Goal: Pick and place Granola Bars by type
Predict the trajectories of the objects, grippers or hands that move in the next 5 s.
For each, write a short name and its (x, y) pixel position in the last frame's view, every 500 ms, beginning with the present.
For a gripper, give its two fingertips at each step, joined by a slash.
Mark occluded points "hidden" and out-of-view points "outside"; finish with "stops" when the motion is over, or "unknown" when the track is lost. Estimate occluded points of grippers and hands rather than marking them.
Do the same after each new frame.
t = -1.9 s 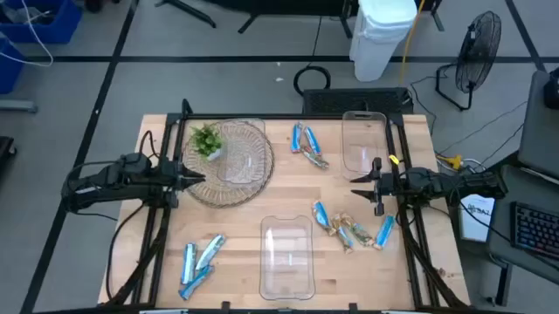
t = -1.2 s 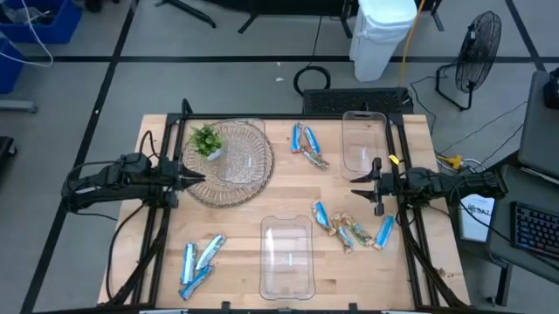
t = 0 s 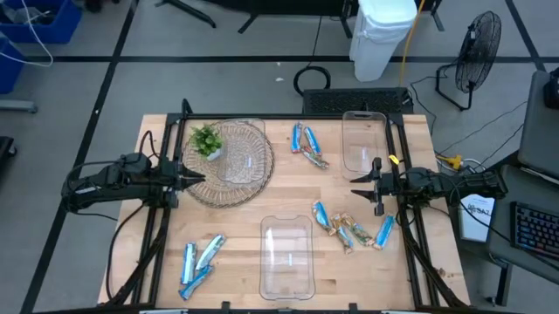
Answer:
robot's right gripper: (353, 187)/(353, 179) (353, 187)/(353, 179) (353, 187)/(353, 179) (353, 187)/(353, 179) (353, 187)/(353, 179) (353, 187)/(353, 179) (355, 167)/(358, 160) stops

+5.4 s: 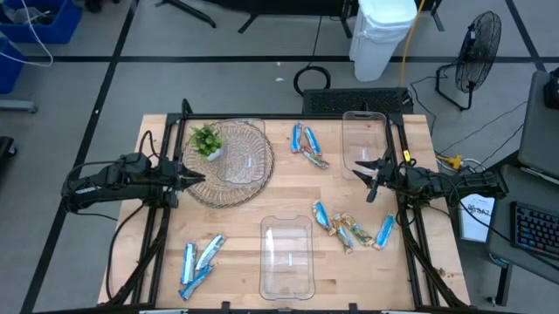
blue granola bar: (384, 232) (384, 232) (384, 232) (384, 232) (384, 232) (384, 232) (384, 232) (384, 232) (384, 229) (369, 228) (353, 215)
brown and green granola bar: (357, 230) (357, 230) (357, 230) (357, 230) (357, 230) (357, 230) (357, 230) (357, 230) (357, 230) (350, 228) (347, 223)
robot's right gripper: (355, 167)/(358, 160) (359, 159)/(363, 153) (358, 161)/(361, 155) (372, 158)/(372, 151) (361, 176)/(360, 170) (360, 220)/(362, 219) (382, 237)/(383, 237) (380, 235)/(392, 233) (380, 233)/(387, 232) (364, 231)/(364, 231) (351, 215)/(351, 215)

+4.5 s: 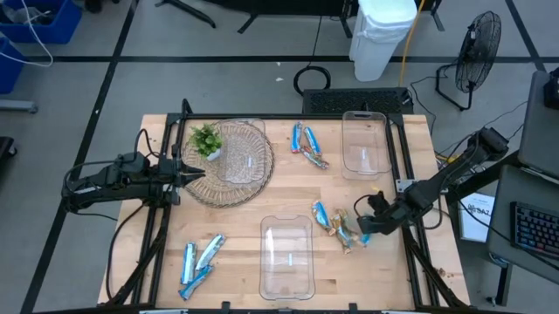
blue granola bar: (369, 228) (353, 215) (340, 211) (335, 211) (336, 216) (336, 223) (301, 236) (275, 246) (279, 243) (277, 244) (273, 245)
robot's right gripper: (364, 231)/(364, 231) (351, 215)/(351, 215) (334, 209)/(334, 208) (333, 209)/(333, 208) (333, 209)/(333, 208) (330, 224)/(330, 224) (285, 263)/(285, 263) (274, 246)/(274, 246) (278, 242)/(278, 241) (274, 251)/(275, 248) (272, 258)/(272, 248)

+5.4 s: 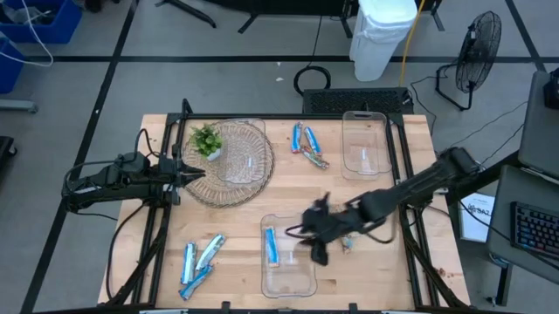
brown and green granola bar: (345, 221) (345, 221) (344, 221) (339, 218) (333, 215) (324, 217) (303, 239) (291, 251) (292, 248) stops
robot's right gripper: (302, 238)/(303, 229) (347, 225)/(352, 219) (344, 235)/(348, 230) (345, 234)/(347, 231) (343, 229)/(343, 229) (333, 222)/(333, 222) (322, 243)/(322, 242) (303, 268)/(303, 268) (298, 261)/(298, 261) (296, 255)/(296, 255) (298, 246)/(298, 246)

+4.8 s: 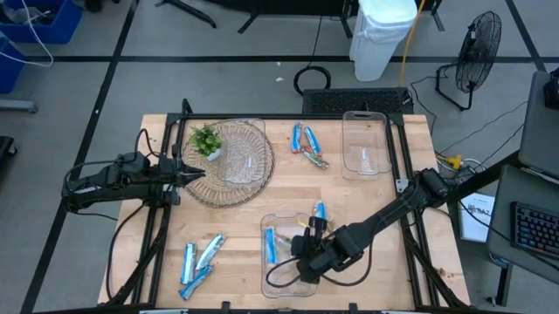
brown and green granola bar: (293, 244) (292, 244) (292, 243) (292, 247) (292, 252) stops
robot's right gripper: (299, 248)/(299, 248) (298, 245)/(298, 245) (298, 246)/(298, 245) (298, 246)/(298, 245) (297, 253)/(298, 245) (301, 238)/(302, 229) (325, 214)/(327, 207) (339, 208)/(338, 202) (338, 189)/(338, 183) (338, 202)/(338, 198) (342, 224)/(341, 222)

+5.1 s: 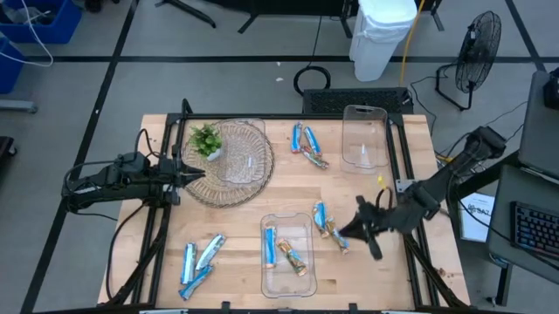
brown and green granola bar: (337, 235) (337, 235) (337, 235) (339, 235) (340, 233) (341, 232) (341, 230) (341, 229) (341, 227) (340, 218) (336, 200)
robot's right gripper: (340, 236)/(339, 234) (340, 257)/(341, 256) (348, 251)/(351, 246) (341, 252)/(346, 245) (340, 250)/(345, 244) (340, 248)/(346, 242) (341, 249)/(346, 243) (341, 247)/(344, 243) (343, 245)/(343, 245) (347, 234)/(347, 234) (339, 212)/(340, 211)

